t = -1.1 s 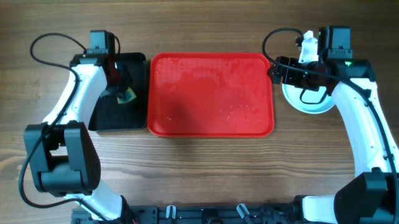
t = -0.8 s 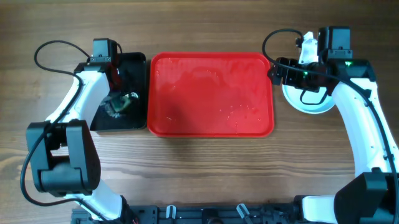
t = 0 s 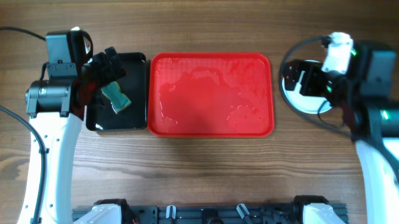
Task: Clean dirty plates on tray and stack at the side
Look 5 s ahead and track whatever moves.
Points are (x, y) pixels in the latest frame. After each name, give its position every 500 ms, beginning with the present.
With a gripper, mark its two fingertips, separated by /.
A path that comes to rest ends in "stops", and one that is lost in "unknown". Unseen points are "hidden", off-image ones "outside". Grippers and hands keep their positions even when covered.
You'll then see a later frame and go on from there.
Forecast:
robot's left gripper: (85, 74)/(118, 60) (85, 75)/(118, 60) (85, 75)/(118, 61) (86, 75)/(118, 61) (86, 75)/(118, 61) (86, 75)/(118, 61) (72, 81)/(108, 67) (90, 113)/(122, 106) (98, 119)/(127, 113) (100, 121)/(129, 115) (100, 121)/(129, 115)
robot's right gripper: (285, 66)/(318, 69) (311, 94)/(354, 93) (306, 82)/(348, 78) (277, 113)/(311, 107) (274, 117)/(306, 112) stops

